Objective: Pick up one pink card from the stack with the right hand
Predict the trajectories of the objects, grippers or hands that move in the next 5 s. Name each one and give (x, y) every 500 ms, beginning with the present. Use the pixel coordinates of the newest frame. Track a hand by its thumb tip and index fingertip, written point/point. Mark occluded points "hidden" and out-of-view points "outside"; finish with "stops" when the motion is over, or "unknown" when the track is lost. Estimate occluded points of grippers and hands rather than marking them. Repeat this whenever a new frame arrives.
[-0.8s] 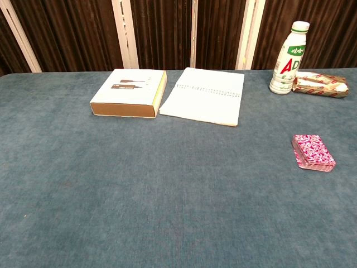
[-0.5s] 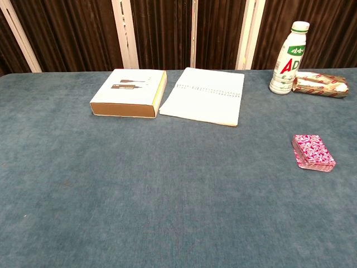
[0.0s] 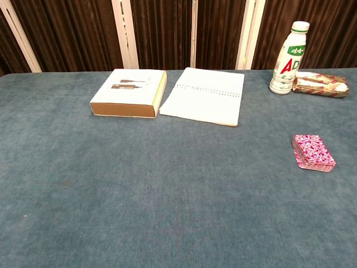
pink card packet: (314, 150) (314, 150) (314, 150) (314, 150) (313, 149) (314, 150) (313, 150) (312, 151) (312, 149) (322, 138) (350, 139)
pink patterned card: (313, 152) (313, 152) (313, 152) (313, 152) (313, 152) (313, 152) (313, 152) (312, 153) (312, 150) (319, 145) (332, 151)
right robot hand: outside (356, 144)/(337, 100) (335, 153)/(314, 112) (316, 160)/(298, 126) (315, 163)/(299, 128) (312, 158)/(295, 118) (319, 168)/(301, 126) (318, 168)/(303, 133) (318, 166)/(305, 135) (329, 155)/(315, 124) (356, 155)/(344, 120)

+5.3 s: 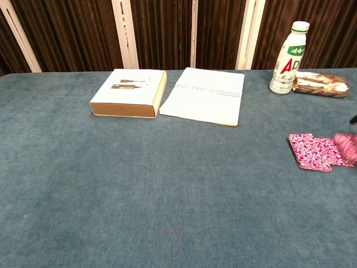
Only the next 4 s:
pink card packet: (310, 152) (310, 152) (310, 152) (310, 152) (309, 152) (306, 149) (284, 146) (251, 156) (242, 161)
right robot hand: (356, 165)/(350, 122) (356, 166)/(340, 123) (329, 167)/(309, 126) (313, 170)/(296, 130) (315, 170)/(300, 134) (312, 166)/(300, 134) (292, 164)/(278, 130) (262, 173)/(246, 135) (257, 175)/(239, 130)

